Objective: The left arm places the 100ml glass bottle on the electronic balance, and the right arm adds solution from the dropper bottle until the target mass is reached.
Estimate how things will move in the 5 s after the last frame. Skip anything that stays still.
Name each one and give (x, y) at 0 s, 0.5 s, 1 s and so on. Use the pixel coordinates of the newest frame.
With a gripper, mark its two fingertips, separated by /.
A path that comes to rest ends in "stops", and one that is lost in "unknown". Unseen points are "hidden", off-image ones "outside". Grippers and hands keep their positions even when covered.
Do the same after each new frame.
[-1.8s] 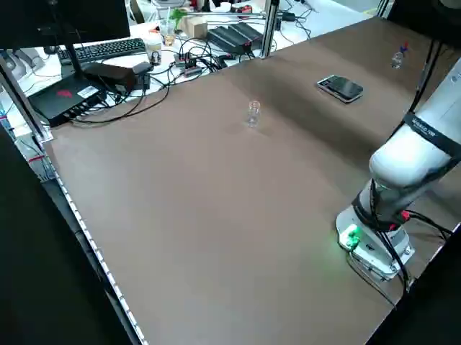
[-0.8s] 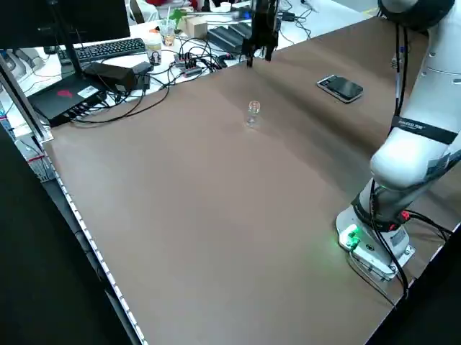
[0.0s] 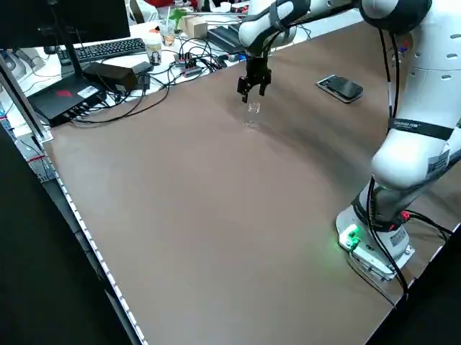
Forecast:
clear glass bottle: (253, 114) (253, 114) (253, 114) (253, 114) (253, 114) (260, 108) (283, 91) (306, 74) (334, 73) (347, 76) (349, 80)
left gripper: (244, 102)/(262, 96) (245, 106)/(261, 100) (246, 110)/(261, 104) (247, 113)/(260, 107) (248, 113)/(259, 107) (256, 107)/(266, 101) (280, 89)/(289, 84) (303, 71)/(312, 66) (332, 71)/(339, 65) (346, 74)/(352, 68) (349, 78)/(354, 72)
right gripper: (408, 30)/(418, 34) (406, 34)/(415, 38) (404, 38)/(413, 42) (403, 40)/(411, 44) stops

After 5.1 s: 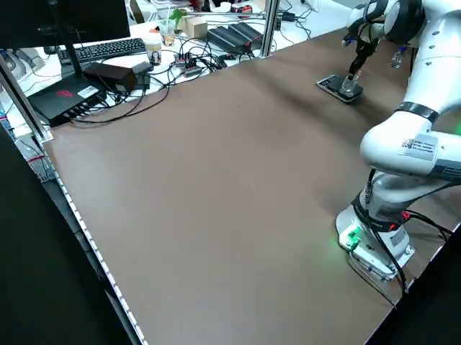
dropper with red bulb: (401, 52) (401, 52) (402, 51) (403, 47) (405, 43) (409, 33) (411, 26) (411, 23) (409, 21) (406, 20) (403, 20)
left gripper: (350, 79)/(355, 73) (349, 78)/(356, 72) (341, 68)/(350, 62) (321, 44)/(332, 39) (301, 21)/(315, 16) (272, 9)/(291, 5) (256, 7)/(277, 3) stops
right gripper: (404, 42)/(408, 45) (404, 42)/(408, 45) (405, 41)/(408, 43) (407, 36)/(410, 39) (409, 32)/(412, 34) (412, 23)/(415, 26) (413, 17)/(417, 20) (413, 15)/(417, 17) (411, 13)/(415, 15) (408, 10)/(412, 12) (406, 10)/(409, 12)

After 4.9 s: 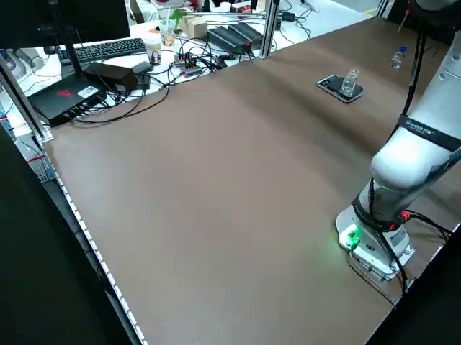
dropper with red bulb: (404, 19) (399, 21) (395, 24) (390, 25) (387, 23) (384, 22) (379, 23) (374, 28) (366, 37) (361, 44) (361, 48)
right gripper: (407, 9)/(411, 11) (402, 11)/(406, 13) (398, 13)/(401, 15) (393, 14)/(397, 16) (391, 12)/(394, 14) (388, 10)/(392, 12) (383, 12)/(387, 14) (377, 17)/(381, 19) (369, 26)/(373, 29) (364, 35)/(368, 37) (363, 39)/(368, 41)

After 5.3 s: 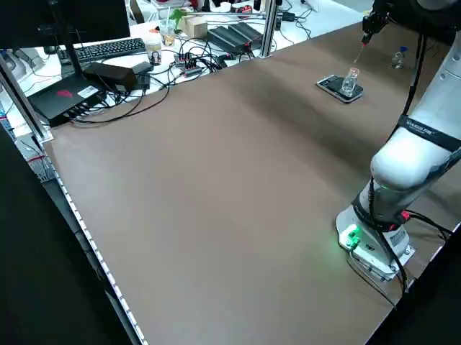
dropper with red bulb: (361, 50) (361, 54) (361, 55) (361, 55) (361, 55) (361, 55) (362, 52) (363, 47) (365, 41) (381, 31) (396, 22)
left gripper: (257, 10)/(279, 6) (257, 10)/(279, 6) (257, 10)/(279, 6) (257, 10)/(279, 6) (257, 10)/(279, 6) (257, 10)/(279, 6) (257, 10)/(280, 6) (258, 10)/(280, 6) (258, 11)/(280, 6) (280, 23)/(299, 17) (302, 35)/(317, 27)
right gripper: (363, 42)/(367, 44) (363, 44)/(367, 46) (363, 45)/(367, 47) (363, 46)/(367, 48) (363, 46)/(367, 48) (363, 46)/(367, 48) (364, 43)/(368, 45) (366, 36)/(371, 38) (369, 29)/(373, 32) (384, 20)/(388, 22) (399, 10)/(404, 12)

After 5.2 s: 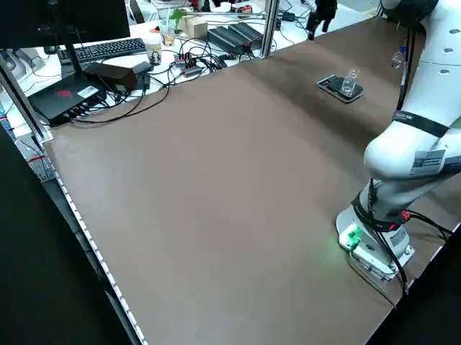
dropper with red bulb: (402, 18) hidden hidden (411, 32) (411, 32) (411, 32) (411, 32) (410, 33) (410, 34) stops
left gripper: (310, 40)/(325, 32) (298, 30)/(315, 24) (289, 22)/(309, 18) (283, 17)/(305, 13) (281, 15)/(303, 12) (279, 16)/(301, 12) (274, 16)/(296, 12) (270, 17)/(292, 12) (269, 17)/(290, 12) (265, 18)/(286, 13) (261, 19)/(282, 13)
right gripper: (406, 6)/(410, 9) (410, 11)/(415, 13) (413, 15)/(418, 17) (413, 18)/(418, 20) (413, 19)/(417, 22) (413, 20)/(417, 22) (413, 20)/(417, 23) (413, 21)/(417, 23) (412, 22)/(416, 24) (411, 24)/(416, 26) (410, 26)/(415, 29)

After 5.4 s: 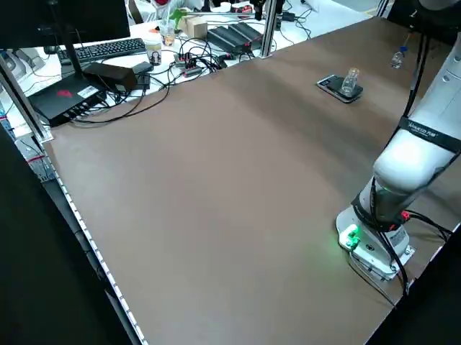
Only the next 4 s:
dropper with red bulb: (408, 38) (406, 43) (403, 47) (402, 51) stops

